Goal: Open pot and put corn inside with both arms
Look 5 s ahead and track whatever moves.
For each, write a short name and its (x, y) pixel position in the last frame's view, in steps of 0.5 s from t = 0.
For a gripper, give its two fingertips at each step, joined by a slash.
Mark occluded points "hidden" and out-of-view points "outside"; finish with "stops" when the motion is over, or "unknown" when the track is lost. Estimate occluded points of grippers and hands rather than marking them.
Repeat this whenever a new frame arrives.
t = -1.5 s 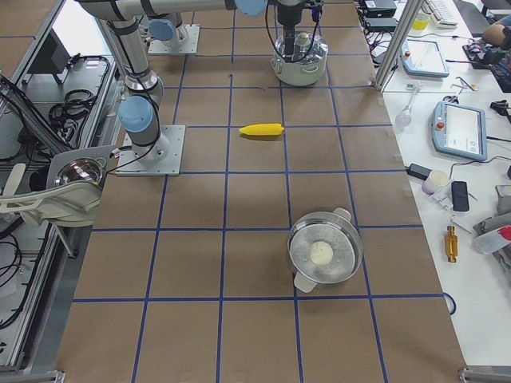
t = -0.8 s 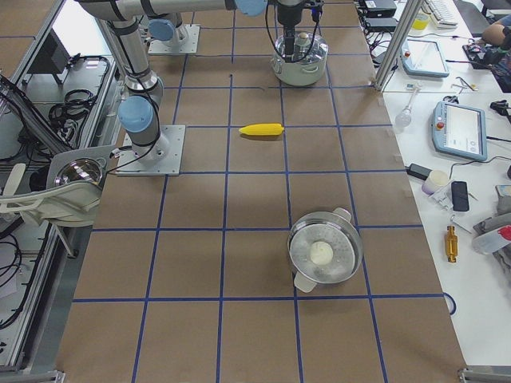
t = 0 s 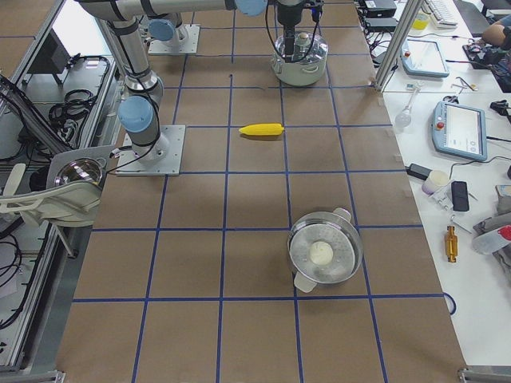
glass pot lid: (301, 45) (301, 45) (301, 45) (301, 45) (301, 45) (301, 45) (301, 45) (302, 43) (303, 40) (302, 33) (298, 19)
robot's left gripper: outside outside outside outside/(296, 3) (306, 18)/(309, 28) (310, 31)/(313, 42) (308, 33)/(310, 44) (304, 36)/(306, 45) (305, 37)/(306, 43) (307, 22)/(309, 27) (306, 2)/(307, 8)
robot's right gripper: (288, 46)/(288, 62) (288, 46)/(288, 62) (288, 46)/(288, 62) (288, 47)/(288, 63) (290, 49)/(289, 65) (288, 51)/(288, 67) (288, 51)/(287, 67) (288, 51)/(288, 67) (288, 51)/(288, 67) (288, 51)/(288, 67) (290, 61)/(290, 78)

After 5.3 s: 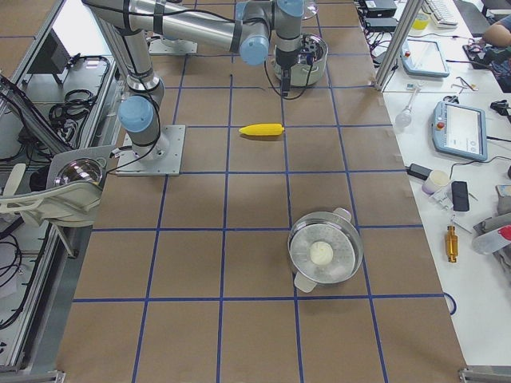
yellow corn cob: (262, 129) (262, 129) (262, 129) (270, 125) (281, 119) (294, 92) (305, 62) (302, 55) (300, 47) (299, 47) (299, 51)
glass pot lid: (295, 10) (289, 13) (284, 17) (283, 20) (284, 23) stops
robot's left gripper: outside/(298, 4) (289, 6)/(290, 10) (286, 12)/(286, 16) (287, 16)/(288, 20) (287, 17)/(288, 21) (287, 16)/(288, 21) (289, 9)/(290, 16) outside outside stops
robot's right gripper: (284, 80)/(284, 96) (274, 112)/(274, 126) (266, 125)/(266, 138) (266, 129)/(266, 136) (283, 120)/(283, 126) (300, 96)/(299, 102) (310, 60)/(309, 66) (308, 41)/(307, 46) (303, 43)/(302, 48) (301, 43)/(299, 52) (297, 34)/(296, 47)

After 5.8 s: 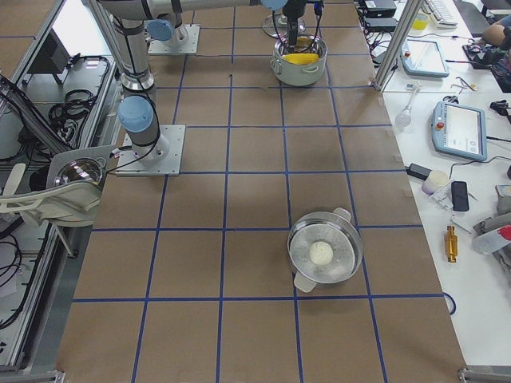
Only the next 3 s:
robot's right gripper: (290, 38)/(291, 52) (281, 45)/(283, 60) stops

